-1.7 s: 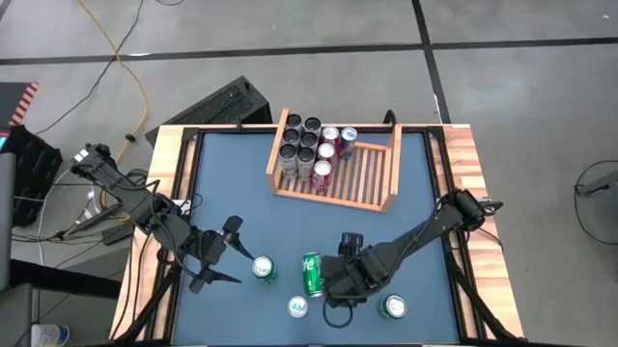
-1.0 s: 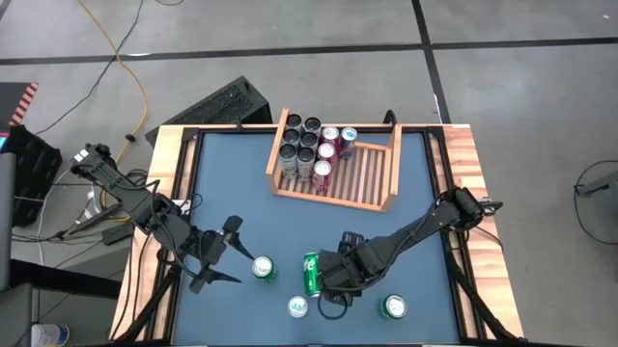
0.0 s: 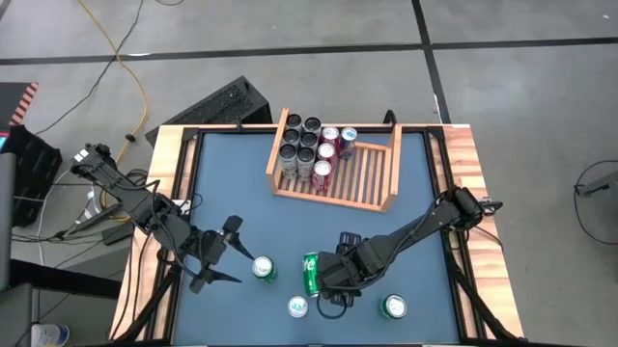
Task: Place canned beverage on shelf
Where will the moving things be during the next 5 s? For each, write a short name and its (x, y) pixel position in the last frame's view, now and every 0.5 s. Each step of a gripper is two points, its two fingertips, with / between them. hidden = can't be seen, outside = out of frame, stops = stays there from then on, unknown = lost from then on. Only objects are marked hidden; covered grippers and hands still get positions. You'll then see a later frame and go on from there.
robot's right gripper: (336, 279)/(339, 260) (336, 273)/(338, 259) (341, 244)/(343, 230) (349, 185)/(352, 172) (352, 168)/(354, 156) (350, 162)/(351, 151) (347, 157)/(348, 146) (346, 158)/(347, 145) (343, 157)/(345, 143) (343, 151)/(346, 137) (342, 196)/(343, 180)

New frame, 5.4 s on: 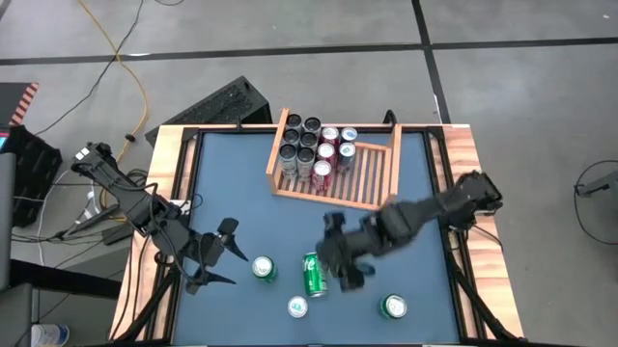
robot's left gripper: (248, 262)/(237, 282) (248, 260)/(239, 281) (253, 251)/(245, 273) (254, 249)/(246, 271) (252, 255)/(243, 277) stops
robot's right gripper: (324, 266)/(320, 246) (305, 302)/(297, 282) (293, 286)/(288, 266) (281, 277)/(277, 257) (289, 289)/(284, 265) (306, 306)/(296, 280) (302, 319)/(289, 297) (303, 322)/(289, 301) stops

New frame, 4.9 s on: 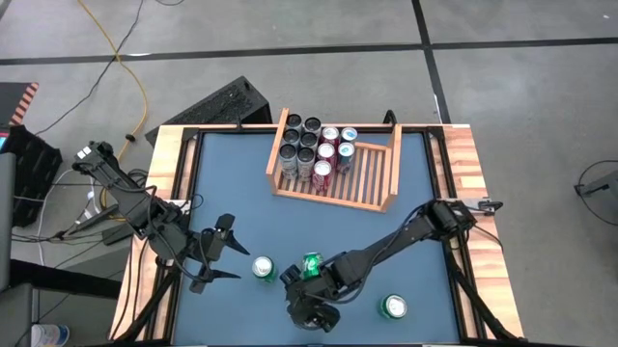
robot's right gripper: (302, 319)/(287, 301) (304, 322)/(290, 304) (301, 317)/(286, 297) (304, 319)/(289, 301) (300, 315)/(290, 301) (295, 300)/(291, 284) (314, 241)/(314, 223) (337, 196)/(342, 181) (344, 184)/(351, 172) (337, 171)/(345, 160) (339, 178)/(346, 167)

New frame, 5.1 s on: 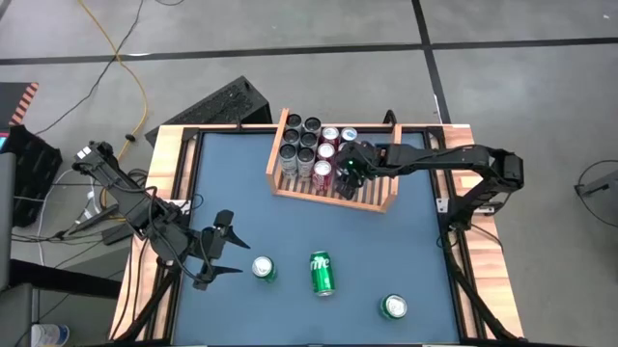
robot's right gripper: (338, 178)/(344, 167) (338, 175)/(344, 164) (337, 175)/(343, 164) (336, 176)/(343, 163) (337, 177)/(344, 164) (337, 180)/(344, 168) (338, 181)/(347, 166) (341, 177)/(351, 162) (358, 174)/(369, 160) (356, 183)/(360, 176) (350, 178)/(353, 173)

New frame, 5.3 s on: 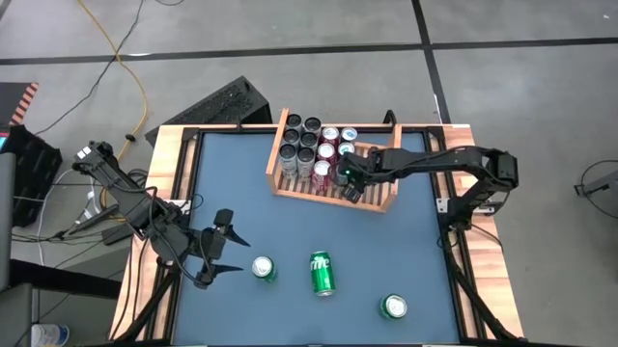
robot's right gripper: (352, 179)/(355, 174) (350, 190)/(353, 185) (344, 194)/(348, 189) (341, 190)/(346, 186) (340, 188)/(344, 184) (343, 191)/(347, 187) (356, 235)/(356, 230) (379, 286)/(379, 278) (397, 285)/(400, 275) (387, 310)/(391, 284) (391, 310)/(399, 284)

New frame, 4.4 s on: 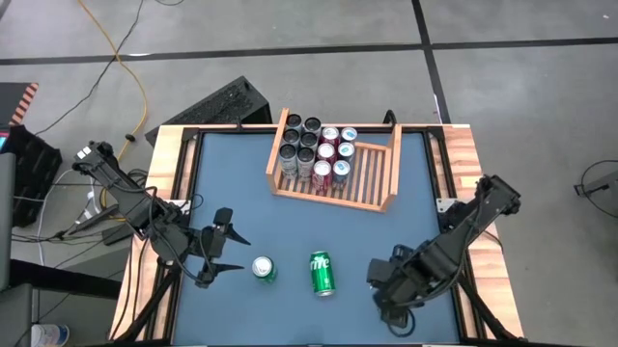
robot's right gripper: (387, 307)/(391, 282) (390, 309)/(398, 283) (394, 314)/(404, 289) (392, 310)/(401, 285) (392, 310)/(401, 285) (392, 312)/(402, 288) (394, 305)/(406, 282) (397, 313)/(411, 291) (392, 315)/(407, 295) (387, 310)/(403, 291) (389, 307)/(400, 292)

